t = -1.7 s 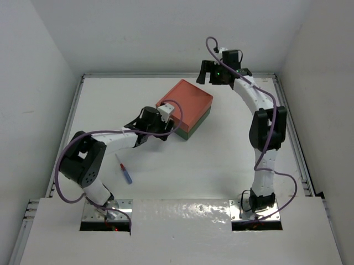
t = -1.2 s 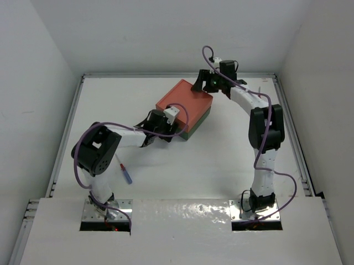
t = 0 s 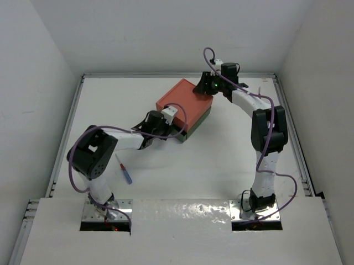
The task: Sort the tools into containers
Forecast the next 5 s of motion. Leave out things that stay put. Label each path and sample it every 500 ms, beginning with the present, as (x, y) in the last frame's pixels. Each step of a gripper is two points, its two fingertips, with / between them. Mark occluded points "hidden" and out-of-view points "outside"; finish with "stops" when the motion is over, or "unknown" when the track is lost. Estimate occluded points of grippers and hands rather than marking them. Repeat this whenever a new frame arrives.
green drawer: (178, 120) (171, 129) (168, 132) stops
blue and red screwdriver: (124, 171) (124, 171) (124, 171) (124, 171) (124, 171) (126, 171) (126, 169) hidden hidden hidden (161, 139)
robot's left gripper: (167, 129)/(170, 131) (158, 140)/(161, 141) (149, 143)/(162, 149) (113, 131)/(128, 130) (118, 177)/(132, 175) (128, 177)/(132, 177) (132, 145)/(135, 145) (155, 111)/(157, 114) (155, 122)/(155, 125) (157, 120)/(157, 125) (163, 102)/(166, 114)
robot's right gripper: (195, 90)/(201, 90) (198, 89)/(205, 89) (198, 90)/(207, 89) (198, 90)/(212, 90) (201, 95)/(216, 93) (205, 97)/(220, 95) (206, 96)/(221, 95) (207, 95)/(222, 93) (207, 98)/(223, 96) (208, 99)/(223, 97) (219, 94)/(230, 94)

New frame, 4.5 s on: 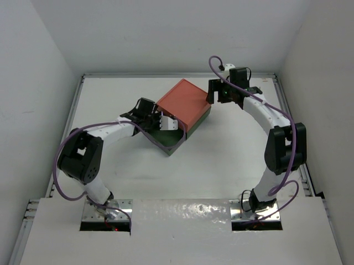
blue and red screwdriver: hidden (259, 99) (259, 99) (259, 99) (258, 99) (236, 87) (187, 113) (169, 127) (166, 135) (163, 142) (163, 142)
robot's left gripper: (157, 120)/(157, 125) (163, 101)/(167, 113) (131, 78)/(144, 83) (103, 111)/(114, 111) (104, 113)/(115, 112) (101, 107)/(113, 106) (102, 108)/(114, 106) (101, 108)/(113, 106) (103, 112)/(115, 111) (105, 117)/(116, 115) (105, 118)/(116, 117)
robot's right gripper: (208, 99)/(223, 97) (219, 94)/(230, 94) (249, 76)/(261, 79) (260, 94)/(270, 96) (257, 103)/(259, 104) (249, 100)/(251, 100) (175, 119)/(176, 117) (172, 130)/(173, 129) (161, 129)/(169, 121) (229, 82)/(243, 83) (262, 114)/(276, 119)

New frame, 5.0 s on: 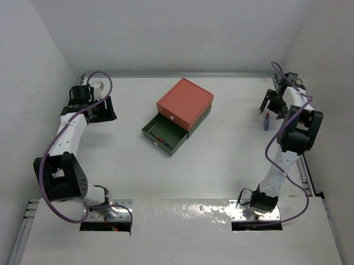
green drawer: (167, 132) (167, 132) (167, 132) (168, 132) (168, 132) (168, 132) (168, 132) (175, 123) (181, 117) (183, 114) (183, 114)
blue and red screwdriver: (267, 119) (266, 121) (206, 117) (169, 126) (168, 133) (169, 136) (168, 138) hidden hidden hidden hidden
robot's left gripper: (105, 118)/(116, 117) (104, 119)/(115, 118) (104, 119)/(115, 118) (102, 118)/(114, 116) (104, 116)/(115, 115) (130, 130)/(134, 143) (148, 146)/(147, 160) (160, 134)/(162, 149) (168, 121)/(171, 138) (165, 116)/(169, 135) (95, 75)/(117, 80)
robot's right gripper: (262, 113)/(276, 118) (266, 125)/(267, 126) (202, 95)/(204, 93) (174, 134)/(175, 132) (164, 131)/(171, 121) (194, 77)/(204, 75) (195, 88)/(208, 88) (192, 90)/(205, 88) (192, 91)/(204, 88) (194, 92)/(208, 88) (247, 90)/(265, 96)

